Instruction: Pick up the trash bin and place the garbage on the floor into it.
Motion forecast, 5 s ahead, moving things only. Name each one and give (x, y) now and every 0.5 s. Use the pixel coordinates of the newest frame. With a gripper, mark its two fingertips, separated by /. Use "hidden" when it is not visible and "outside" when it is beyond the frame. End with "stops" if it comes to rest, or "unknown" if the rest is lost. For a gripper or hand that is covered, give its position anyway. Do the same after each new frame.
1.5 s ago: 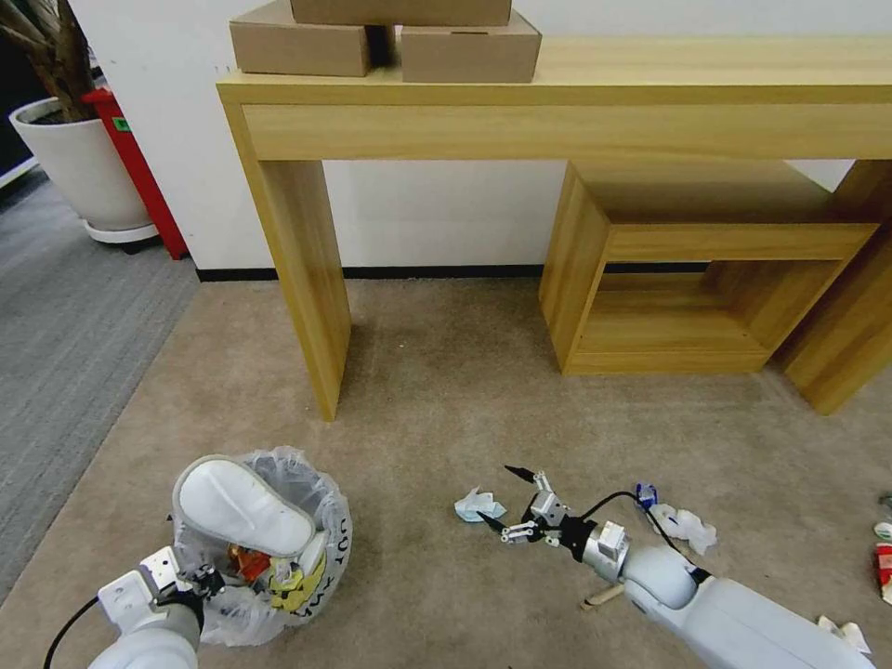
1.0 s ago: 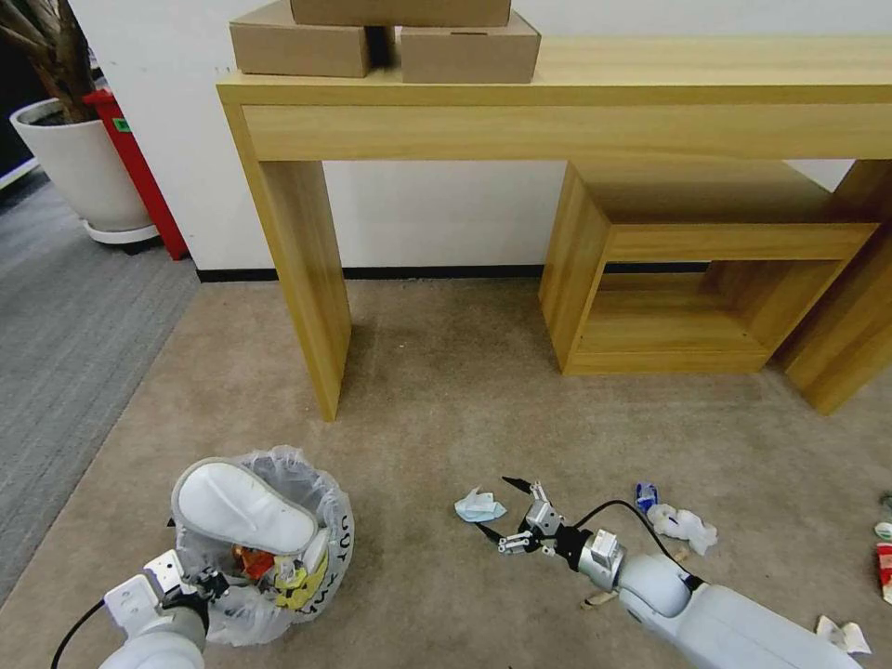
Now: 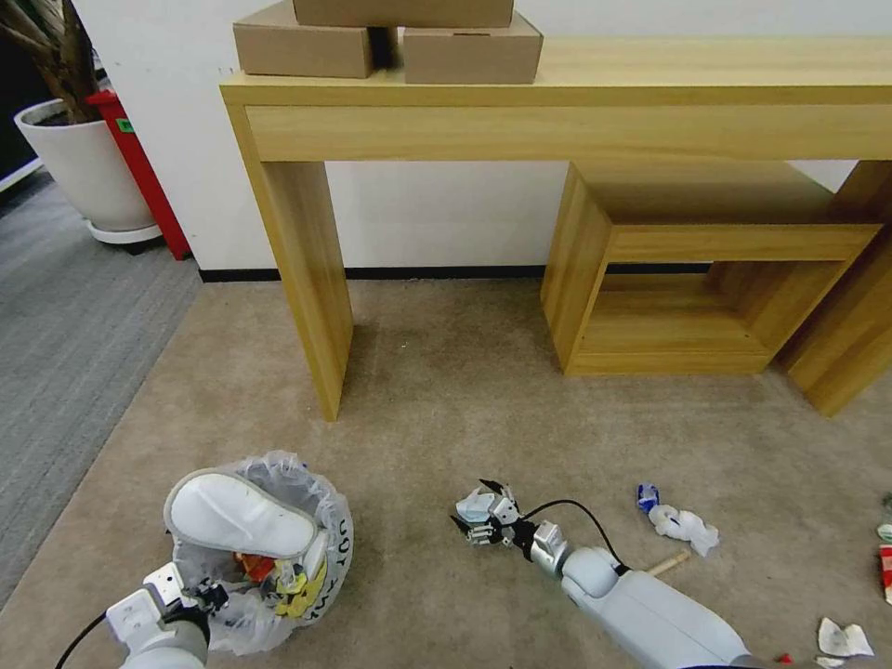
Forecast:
trash bin with plastic liner: (262, 552) (261, 553) (261, 553) (261, 553) (260, 553) (259, 553) (258, 552) (257, 545) (257, 537) (257, 529) (259, 527)
light blue face mask: (481, 507) (481, 507) (481, 507) (480, 507) (481, 501) (483, 491) (485, 480) (434, 484) (370, 492) (307, 500) (287, 506)
robot's left gripper: (212, 592)/(212, 592) (212, 594)/(212, 594) (212, 596)/(212, 596) (213, 596)/(213, 596) (212, 596)/(212, 596) (211, 590)/(211, 590) (206, 591)/(207, 591) (205, 581)/(205, 580) (206, 565)/(207, 565) (198, 548)/(199, 548) (204, 545)/(204, 545)
robot's right gripper: (482, 482)/(453, 518) (490, 479)/(457, 509) (490, 494)/(457, 522) (492, 492)/(458, 517) (497, 489)/(463, 509) (487, 487)/(472, 496) (479, 483)/(479, 483) (465, 383)/(465, 383) (333, 450)/(333, 450) (289, 504)/(289, 504) (268, 514)/(268, 514)

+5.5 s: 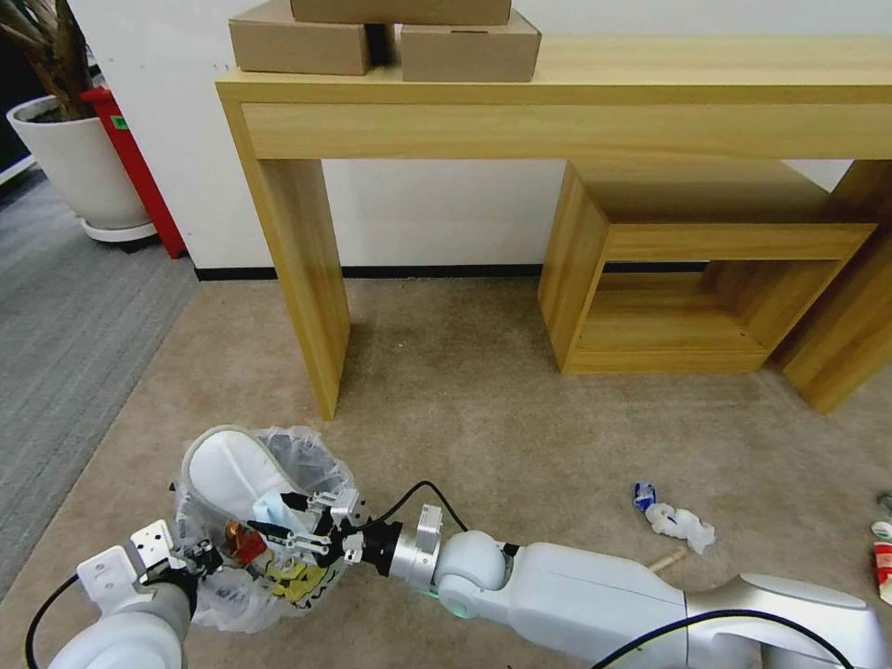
trash bin with plastic liner: (262, 528) (264, 529) (266, 530) (266, 532) (266, 534) (265, 537) (265, 540) (266, 543) (267, 545) (269, 546) (273, 532)
light blue face mask: (277, 512) (294, 493) (294, 479) (304, 483) (303, 495) (302, 506) (301, 517) (303, 523) (306, 526) (308, 529) (311, 517)
robot's left gripper: (206, 546)/(207, 545) (206, 546)/(206, 546) (208, 547)/(209, 546) (205, 548)/(206, 548) (208, 554)/(208, 553) (207, 555)/(208, 555) (208, 557)/(209, 557) (210, 562)/(210, 562) (210, 564)/(210, 564) (211, 566)/(211, 566) (214, 553)/(214, 553)
robot's right gripper: (273, 498)/(253, 528) (297, 460)/(257, 515) (277, 479)/(235, 536) (309, 456)/(251, 483) (284, 467)/(224, 494) (291, 480)/(226, 518) (297, 504)/(230, 544) (297, 516)/(229, 557) (257, 501)/(183, 548) (262, 427)/(188, 465) (417, 328)/(359, 349)

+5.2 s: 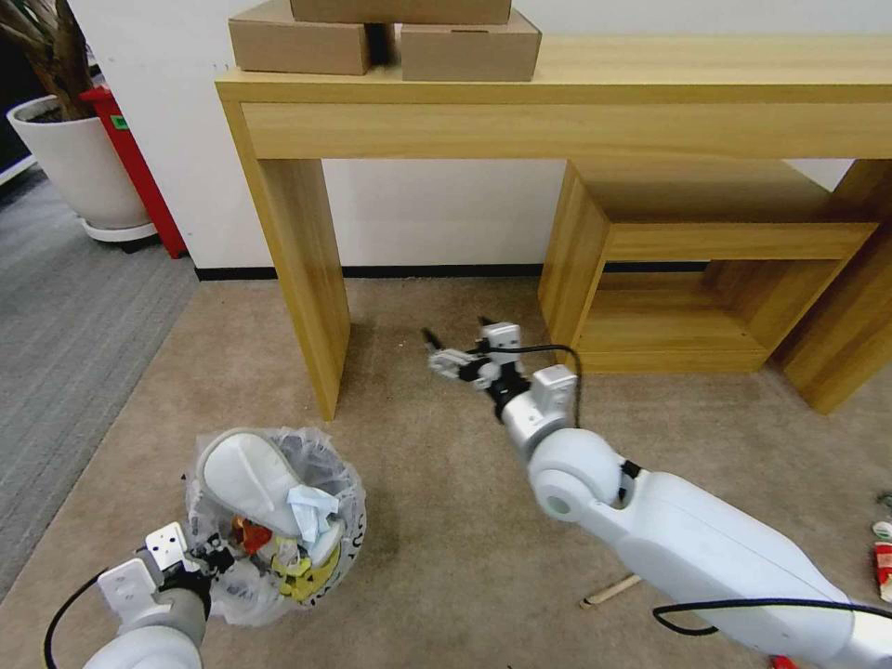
trash bin with plastic liner: (275, 525) (272, 506) (270, 487) (268, 470) (268, 467) (270, 473) stops
light blue face mask: (312, 510) (309, 495) (306, 479) (304, 466) (305, 463) (308, 467) stops
wooden stick: (636, 578) (636, 578) (636, 578) (635, 578) (631, 577) (598, 556) (537, 527) (507, 522) (481, 517) (469, 516) (460, 516)
robot's left gripper: (216, 546)/(217, 545) (217, 516)/(218, 516) (209, 491)/(209, 491) (203, 481)/(204, 481) (204, 478)/(205, 478) (208, 483)/(208, 483) (212, 486)/(213, 486) stops
robot's right gripper: (460, 321)/(403, 336) (555, 331)/(498, 336) (564, 360)/(509, 363) (557, 365)/(503, 369) (555, 372)/(501, 377) (569, 370)/(514, 373) (632, 356)/(571, 356) (654, 357)/(593, 354) (652, 362)/(590, 358) (633, 362)/(573, 360) (632, 364)/(572, 362)

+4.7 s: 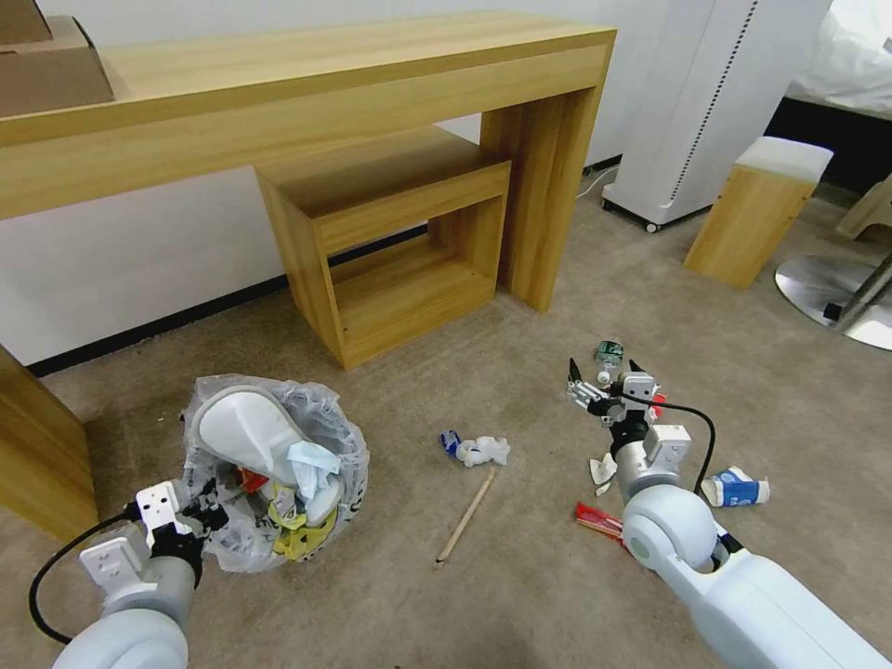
trash bin with plastic liner: (275, 473) (276, 473) (277, 474) (277, 476) (278, 478) (279, 478) (279, 479) (280, 485) (277, 495) (275, 502) (276, 509)
light blue face mask: (312, 465) (313, 466) (313, 467) (314, 469) (315, 470) (315, 470) (316, 471) (317, 476) (313, 485) (310, 491) (312, 498)
wooden stick: (467, 516) (456, 516) (445, 516) (443, 519) (444, 539) (445, 544) (445, 556) (445, 564) stops
robot's left gripper: (214, 484)/(214, 483) (216, 488)/(216, 488) (218, 486)/(218, 486) (218, 488)/(219, 488) (219, 490)/(219, 490) (219, 488)/(219, 488) (220, 492)/(220, 492) (220, 497)/(221, 497) (214, 506)/(214, 506) (214, 514)/(214, 514) (217, 522)/(218, 521)
robot's right gripper: (631, 363)/(572, 362) (632, 360)/(572, 359) (621, 348)/(560, 350) (605, 350)/(545, 353) (602, 349)/(543, 352) (599, 343)/(539, 347) (593, 349)/(534, 354) (596, 380)/(538, 384) (527, 503)/(478, 487) (496, 540)/(449, 525) (494, 548)/(446, 533)

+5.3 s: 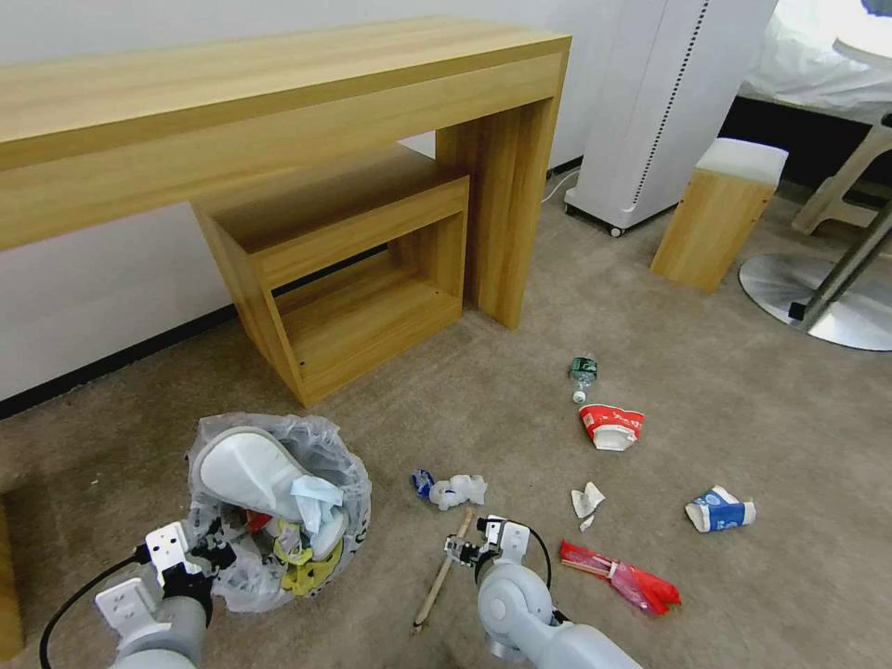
robot's right gripper: (500, 552)/(453, 537) (511, 554)/(463, 541) (497, 543)/(450, 531) (489, 542)/(443, 531) (483, 549)/(437, 540) (481, 549)/(434, 541) (475, 550)/(436, 544) (476, 545)/(446, 540) (466, 538)/(460, 537) (462, 534)/(459, 534) (475, 535)/(446, 531)

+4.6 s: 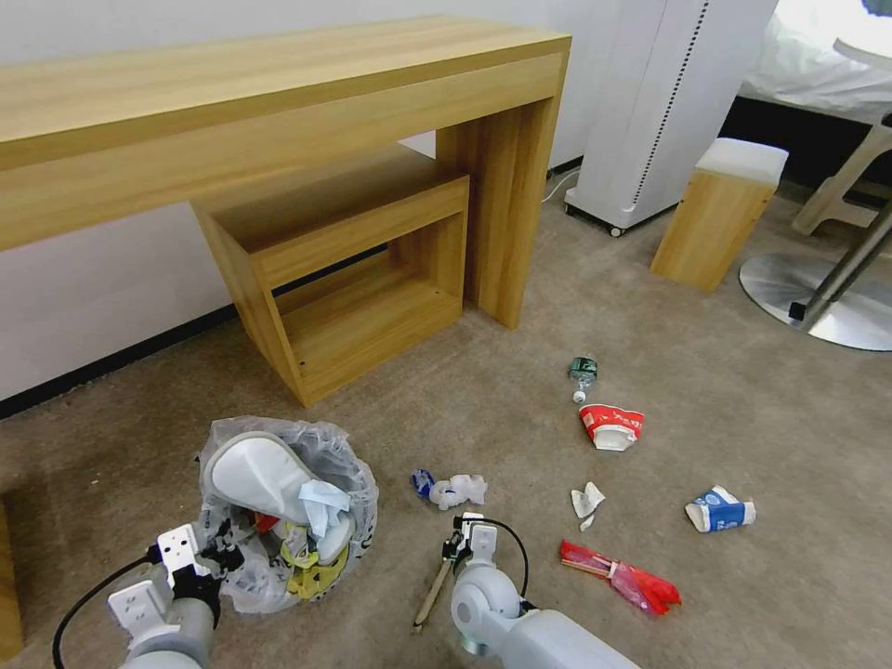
wooden stick: (445, 569) (445, 569) (445, 569) (445, 569) (445, 569) (445, 569) (446, 568) (448, 566) (467, 567) (467, 566) (481, 491)
robot's right gripper: (463, 533)/(456, 532) (477, 537)/(444, 532) (478, 548)/(433, 542) (478, 549)/(432, 544) (478, 553)/(433, 549) (479, 549)/(442, 547) (479, 545)/(443, 543) (478, 540)/(454, 539) (473, 540)/(473, 540) (471, 534)/(471, 534) (478, 444)/(478, 444)

